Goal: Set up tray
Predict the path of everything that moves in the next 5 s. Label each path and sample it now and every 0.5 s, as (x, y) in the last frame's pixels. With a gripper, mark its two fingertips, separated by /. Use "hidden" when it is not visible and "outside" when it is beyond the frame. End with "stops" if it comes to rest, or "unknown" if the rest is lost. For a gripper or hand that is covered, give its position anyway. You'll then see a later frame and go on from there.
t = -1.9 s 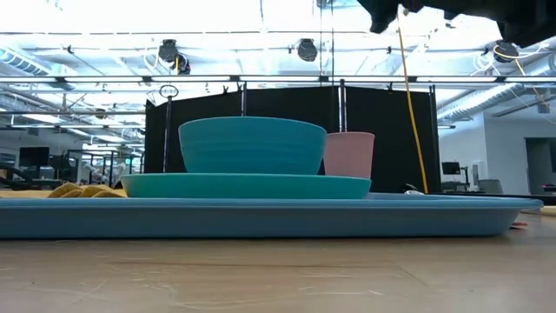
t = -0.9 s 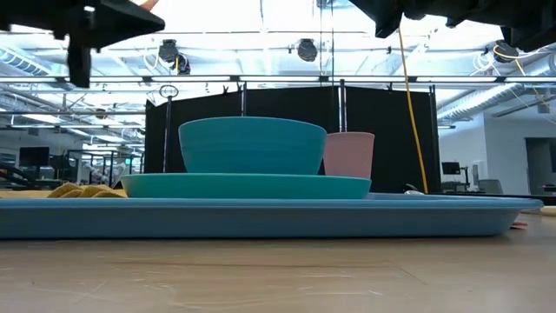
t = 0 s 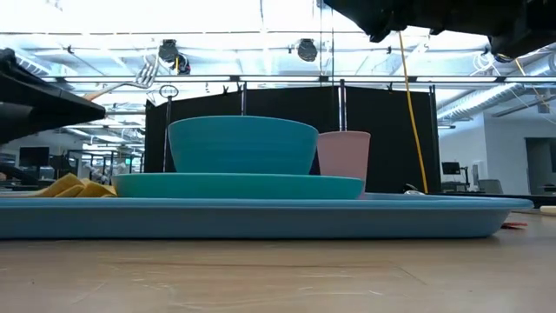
fork with orange handle: (106, 90) (102, 48) (116, 69) (129, 95) (129, 97) (119, 64) (116, 46) (127, 51) (139, 56) (146, 59) (146, 58)
robot's left gripper: (101, 111)/(101, 111) (99, 56)/(99, 56) (109, 89)/(109, 89) (126, 121)/(126, 121) (120, 143)/(120, 143) (103, 115)/(103, 115) (89, 73)/(89, 73) (104, 89)/(104, 88) (111, 91)/(111, 91) (117, 96)/(117, 96) (117, 96)/(117, 96)
robot's right gripper: outside/(321, 7) outside/(320, 5) outside/(319, 11) outside/(318, 13) outside/(318, 14) outside/(317, 8) outside outside/(254, 2) (227, 5)/(222, 29) (213, 16)/(210, 39) (213, 18)/(210, 38)

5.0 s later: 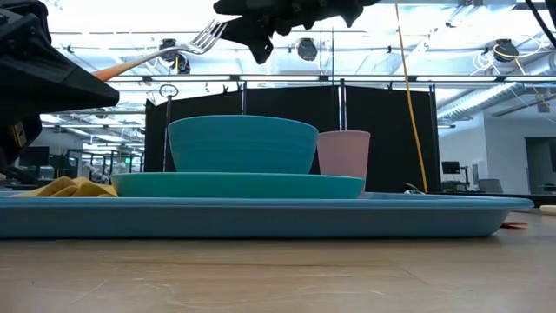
fork with orange handle: (146, 58) (144, 57) (147, 65) (159, 40) (129, 57) (83, 89) (54, 132) (46, 156) (41, 162) (33, 164) (30, 164)
robot's left gripper: (117, 96)/(117, 96) (117, 96)/(117, 95) (108, 95)/(107, 89) (36, 60)/(30, 47) outside outside outside outside outside outside outside
robot's right gripper: (213, 18)/(210, 38) (212, 29)/(211, 31) (214, 44)/(214, 44) (217, 38)/(217, 38) (189, 43)/(189, 43) (143, 73)/(143, 73) (131, 93)/(131, 93) (115, 110)/(115, 110) (112, 112)/(112, 112) (104, 117)/(104, 117) (98, 109)/(98, 111)

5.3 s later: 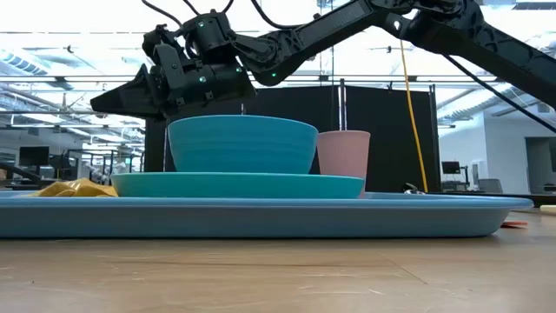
robot's left gripper: outside outside outside (40, 18)/(33, 5) (123, 17)/(124, 7) outside outside (81, 119)/(97, 113) (39, 154)/(65, 149) (8, 207)/(37, 201) (7, 211)/(32, 207)
robot's right gripper: (96, 105)/(97, 108) (95, 67)/(95, 69) outside outside outside outside (345, 5)/(345, 5) (355, 4)/(355, 4) outside stops

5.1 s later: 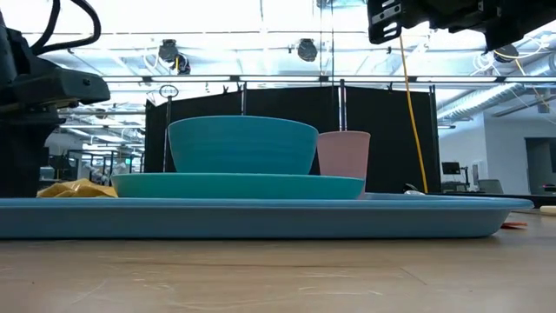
robot's left gripper: (9, 210)/(29, 207) (27, 205)/(32, 205) (39, 201)/(43, 200) (44, 188)/(45, 188) (36, 189)/(38, 188) (15, 194)/(38, 191) (58, 136)/(79, 131) (133, 8)/outside outside outside outside
robot's right gripper: outside outside outside outside outside outside outside outside (396, 106)/(398, 116) (421, 176)/(427, 180) (428, 213)/(434, 215)

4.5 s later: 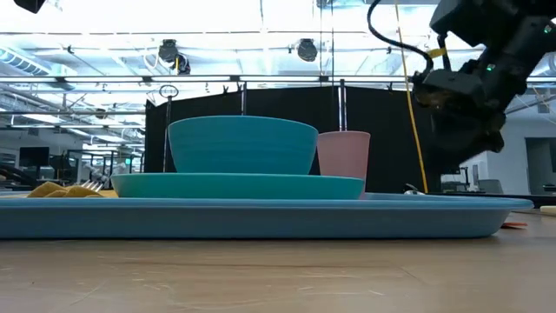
fork with orange handle: (33, 201) (33, 201) (33, 201) (7, 202) stops
spoon with orange handle: (465, 211) (467, 211) (474, 211) (471, 209) (468, 168) (435, 72) (412, 9) hidden hidden hidden hidden
blue tray: (249, 217) (249, 217) (249, 217) (215, 217) stops
teal plate: (238, 187) (238, 187) (238, 187) (203, 186) stops
blue bowl: (242, 149) (242, 149) (242, 149) (213, 147) stops
pink cup: (343, 168) (343, 168) (343, 168) (321, 167) stops
yellow cloth napkin: (69, 194) (69, 194) (69, 194) (30, 195) stops
robot's left gripper: outside outside outside outside (166, 1)/outside (202, 8)/(213, 0) (246, 23)/(261, 24) outside outside (300, 15)/(311, 21) (308, 27)/(319, 34)
robot's right gripper: (421, 176)/(427, 180) (428, 213)/(434, 215) (436, 218)/(439, 219) (441, 218)/(441, 218) (427, 169)/(427, 169) (380, 43)/(380, 43) outside outside outside outside outside

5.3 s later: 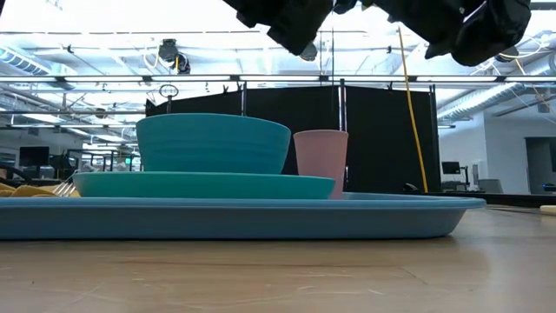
robot's left gripper: (299, 28)/(310, 35) (297, 28)/(298, 28) (293, 25)/(293, 25) (296, 26)/(296, 26) (270, 17)/(270, 17) (273, 18)/(273, 18) (278, 19)/(278, 19) (273, 17)/(273, 17) (274, 4)/(274, 4) (281, 3)/(281, 3) (282, 2)/(282, 2)
robot's right gripper: outside outside outside outside outside outside outside outside (291, 10)/(289, 12) (292, 1)/(291, 5) (291, 6)/(290, 10)

